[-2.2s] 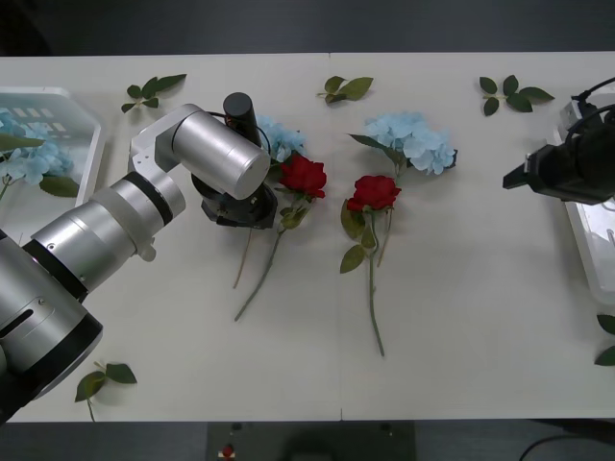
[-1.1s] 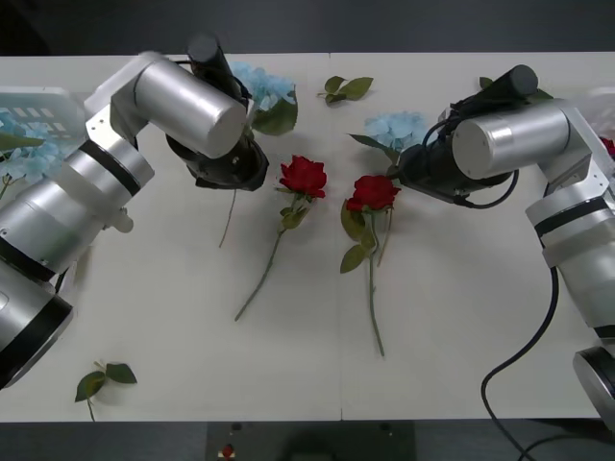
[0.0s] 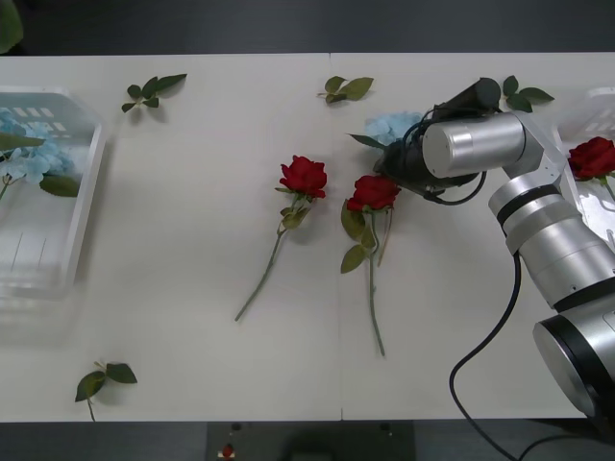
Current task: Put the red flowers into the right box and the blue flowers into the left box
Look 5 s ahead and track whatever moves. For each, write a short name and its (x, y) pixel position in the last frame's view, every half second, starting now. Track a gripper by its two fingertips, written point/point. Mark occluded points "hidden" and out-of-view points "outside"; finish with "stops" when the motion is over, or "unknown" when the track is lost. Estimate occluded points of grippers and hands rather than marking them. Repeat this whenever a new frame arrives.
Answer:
blue hydrangea flower: hidden hidden (7, 157) (14, 166) (20, 163) stops
blue hydrangea flower: (403, 170) (405, 171) (406, 171) (406, 165) (453, 112) (462, 64) (421, 51) (371, 46) (306, 43) (281, 44) (266, 41)
red rose with broad leaves: (370, 242) (370, 242) (370, 242) (366, 241) (380, 230) stops
left gripper: outside outside outside outside outside (74, 173)/(69, 168) (97, 169)/(97, 158) (127, 164)/(131, 146) (178, 179)/(189, 160) (220, 179)/(225, 161) (250, 180)/(252, 164)
right gripper: (379, 170)/(409, 175) (385, 172)/(408, 175) (392, 173)/(405, 176) (394, 170)/(400, 171) (443, 128)/(447, 124) (449, 81)/(451, 76) (402, 69)/(404, 63) (344, 64)/(347, 59) (276, 57)/(279, 51) (249, 57)/(252, 51) (232, 52)/(235, 47)

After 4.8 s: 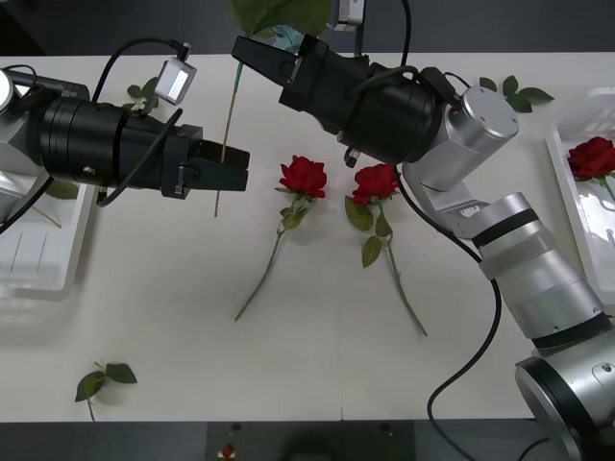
blue hydrangea flower: (267, 40) (265, 42) (265, 41) (258, 37) (163, 30) (69, 23) (35, 52) (15, 90) (0, 122) (4, 130) (14, 134)
left gripper: (247, 181)/(249, 159) (256, 180)/(258, 171) (258, 180)/(259, 175) (258, 174)/(259, 169) (160, 152)/(161, 148) (62, 131)/(63, 126) outside outside outside outside outside
right gripper: (233, 51)/(235, 45) (232, 55)/(234, 49) (232, 54)/(234, 48) (229, 42)/(237, 46) (258, 55)/(268, 61) (288, 68)/(299, 77) (324, 118)/(330, 119) (362, 179)/(361, 168) (391, 228)/(384, 209) (390, 231)/(373, 220) (396, 224)/(372, 233)

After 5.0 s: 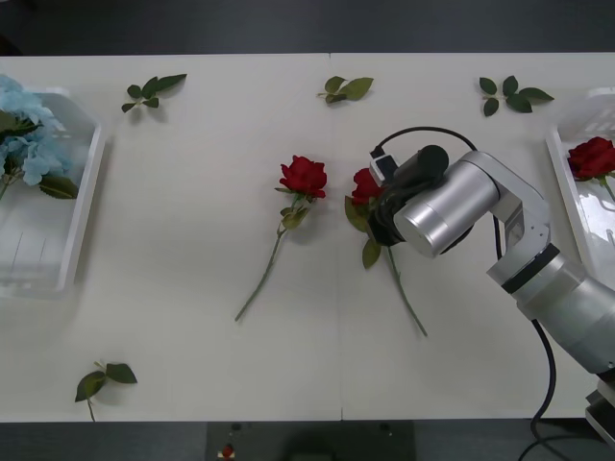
blue hydrangea flower: (14, 134) (70, 164) (81, 170) stops
red rose with broad leaves: (381, 230) (381, 230) (377, 231) (385, 226) (446, 182) hidden hidden hidden hidden hidden hidden
left gripper: outside outside (43, 177)/(28, 169) (163, 196)/(151, 187) (241, 217)/(223, 206) (281, 230)/(261, 215) (296, 236)/(272, 221) (295, 237)/(268, 224) (294, 238)/(270, 226) stops
right gripper: (396, 224)/(372, 233) (392, 225)/(372, 234) (377, 228)/(368, 232) (387, 221)/(381, 222) (448, 185)/(442, 186) outside outside outside outside outside (569, 161)/(586, 150)

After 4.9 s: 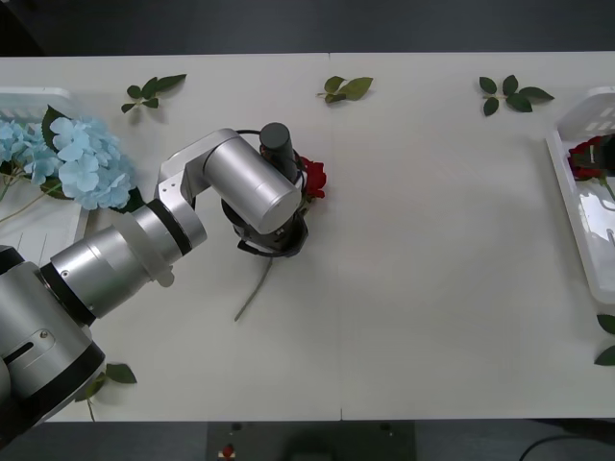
red rose with curved stem: (288, 219) (293, 192) (299, 166) (308, 133) (325, 86) (313, 61) (311, 52) (311, 51) (315, 49) (340, 45) (365, 40)
left gripper: (292, 239)/(273, 229) (292, 219)/(278, 211) (291, 199)/(283, 194) (303, 177)/(300, 173) (332, 142)/(331, 137) (330, 107)/(329, 102) (331, 98)/(330, 93) (330, 98)/(329, 93) (328, 99)/(326, 94) (319, 101)/(315, 97) (311, 104)/(304, 100)
right gripper: (573, 160)/(592, 149) (555, 166)/(565, 153) (538, 171)/(537, 157) (492, 184)/(480, 167) (410, 202)/(396, 180) (353, 223)/(342, 198) (308, 208)/(301, 184) (285, 184)/(285, 170) (291, 176)/(293, 170) (327, 167)/(329, 161) (362, 157)/(365, 152)

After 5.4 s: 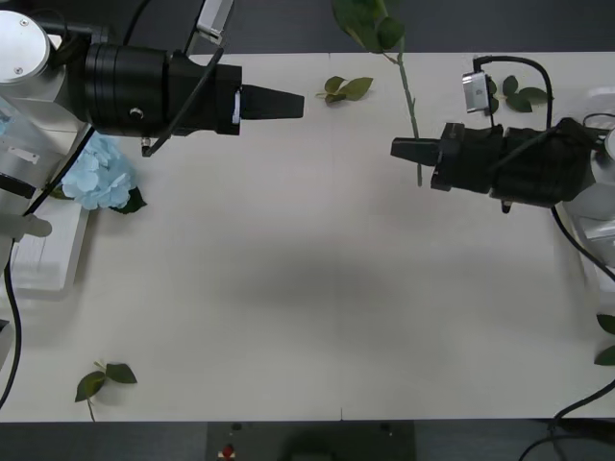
red rose with curved stem: (384, 37) (518, 72) hidden hidden hidden (613, 163) (613, 164) (613, 165) hidden hidden hidden
left gripper: (304, 107)/(295, 103) (223, 147)/(223, 110) (164, 170)/(171, 116) (127, 180)/(139, 123) stops
right gripper: (391, 150)/(393, 145) (535, 155)/(536, 150) outside outside outside outside outside (569, 191)/(586, 160) (505, 191)/(504, 158) (408, 184)/(390, 149) (334, 175)/(324, 139)

